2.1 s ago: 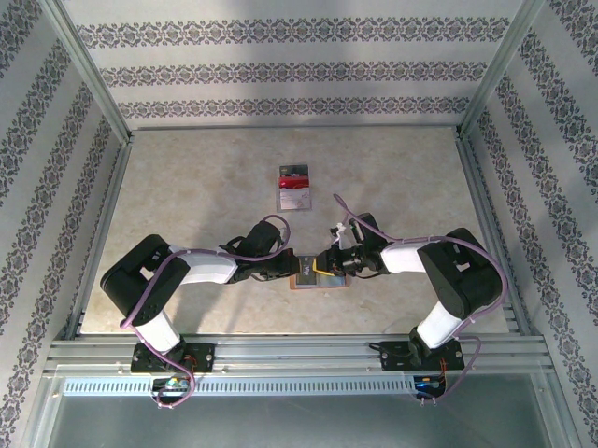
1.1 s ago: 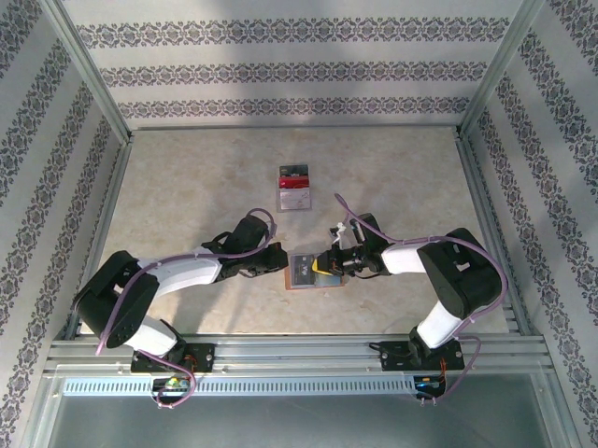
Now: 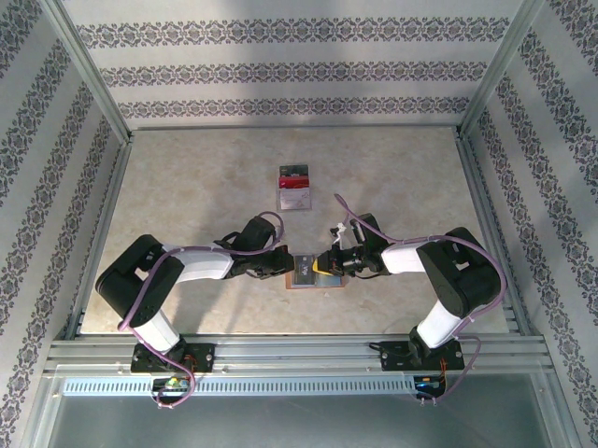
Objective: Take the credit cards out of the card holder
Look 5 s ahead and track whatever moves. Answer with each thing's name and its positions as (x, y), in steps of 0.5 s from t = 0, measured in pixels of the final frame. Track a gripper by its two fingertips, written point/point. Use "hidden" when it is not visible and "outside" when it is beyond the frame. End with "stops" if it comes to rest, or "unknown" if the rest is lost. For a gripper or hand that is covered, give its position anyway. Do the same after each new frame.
black VIP card: (305, 270) (305, 270) (305, 270) (307, 270) (307, 270) (307, 270) (311, 268) (323, 263) (330, 243) (326, 236) (318, 239)
robot's left gripper: (294, 267)/(294, 267) (295, 264)/(296, 264) (294, 266)/(295, 266) (294, 266)/(295, 266) (294, 266)/(295, 266) (294, 266)/(295, 266) (294, 266)/(294, 266) (294, 266)/(295, 266) (291, 225)/(300, 225) (266, 209)/(284, 225) (282, 221)/(290, 246)
robot's right gripper: (314, 268)/(314, 268) (314, 269)/(314, 269) (314, 269)/(314, 269) (317, 268)/(317, 268) (313, 266)/(318, 269) (311, 267)/(315, 270) (318, 266)/(318, 266) (333, 264)/(333, 264) (339, 245)/(339, 245) (333, 232)/(334, 232) (331, 236)/(331, 236)

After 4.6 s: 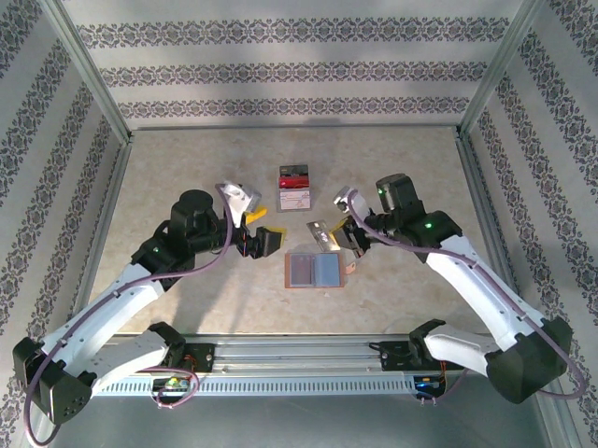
black VIP card: (323, 236) (316, 240) (307, 240) (305, 240) (306, 241) (306, 240) (306, 240) (308, 217) (300, 190) (289, 172) (289, 171)
robot's left gripper: (267, 212)/(286, 231) (285, 222)/(291, 247) (299, 232)/(301, 248) (301, 240)/(301, 240) (299, 240)/(299, 240) (299, 239)/(299, 239) (293, 228)/(296, 250) (257, 221)/(274, 250) (229, 235)/(254, 253) (222, 240)/(250, 255) (212, 239)/(245, 252)
robot's right gripper: (331, 234)/(331, 234) (330, 238)/(330, 238) (319, 239)/(319, 238) (317, 240)/(317, 240) (317, 246)/(317, 228) (313, 241)/(314, 234) (316, 238)/(316, 238) (321, 219)/(321, 219) (307, 187)/(307, 187) (294, 171)/(294, 171) (293, 169)/(293, 169)

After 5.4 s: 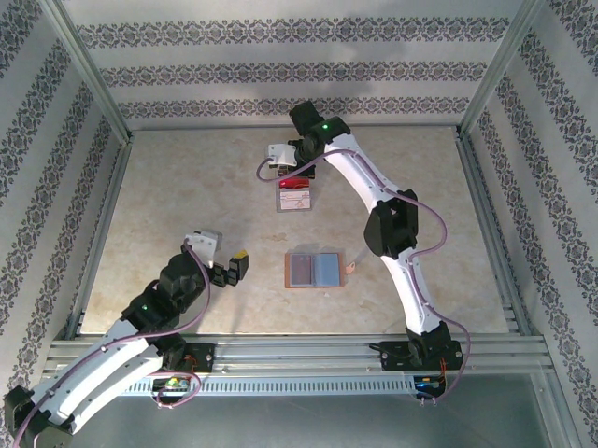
robot's left gripper: (211, 241)/(244, 253) (212, 241)/(244, 254) (210, 241)/(243, 253) (210, 241)/(243, 253) (210, 241)/(242, 253) (210, 241)/(242, 253) (207, 239)/(240, 248) (212, 246)/(243, 245) (265, 264)/(279, 262) (285, 268)/(297, 266) (293, 265)/(303, 263)
robot's right gripper: (291, 171)/(291, 171) (294, 169)/(294, 169) (293, 167)/(293, 167) (292, 168)/(292, 168) (293, 170)/(293, 170) (292, 171)/(292, 165) (292, 154)/(301, 135) (328, 204)/(348, 195) (350, 254)/(371, 256) (348, 263)/(363, 265) (349, 268)/(363, 270)

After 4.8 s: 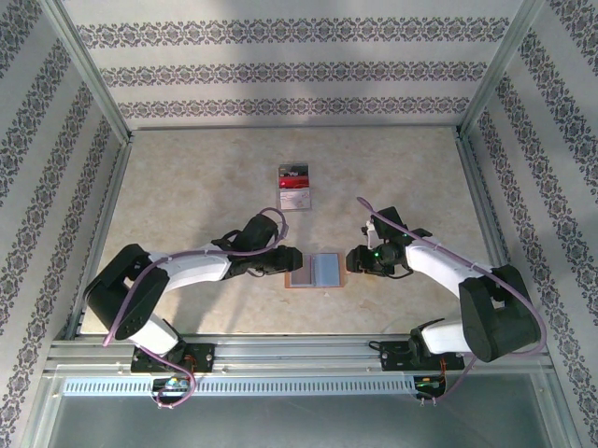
robot's left gripper: (292, 265)/(302, 263) (294, 268)/(303, 267) (304, 269)/(312, 268) (316, 269)/(324, 268) (334, 262)/(341, 262) (343, 264)/(350, 264) (356, 253)/(363, 254) (310, 242)/(319, 242) (291, 260)/(294, 260) (301, 265)/(301, 265) (300, 266)/(300, 266)
robot's right gripper: (349, 267)/(363, 269) (350, 268)/(363, 271) (352, 273)/(357, 274) (352, 272)/(355, 273) (351, 272)/(355, 273) (356, 263)/(365, 265) (370, 250)/(384, 255) (358, 245)/(368, 249) (334, 252)/(343, 254) (326, 251)/(335, 254) (323, 257)/(331, 260)

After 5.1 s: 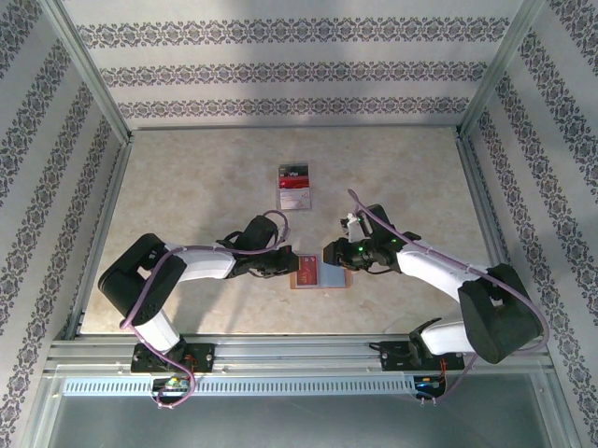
robot's right gripper: (322, 259)/(330, 261) (319, 264)/(326, 266) (316, 269)/(322, 270) (315, 268)/(321, 269) (314, 268)/(320, 270) (313, 268)/(318, 269) (316, 268)/(318, 270) stops

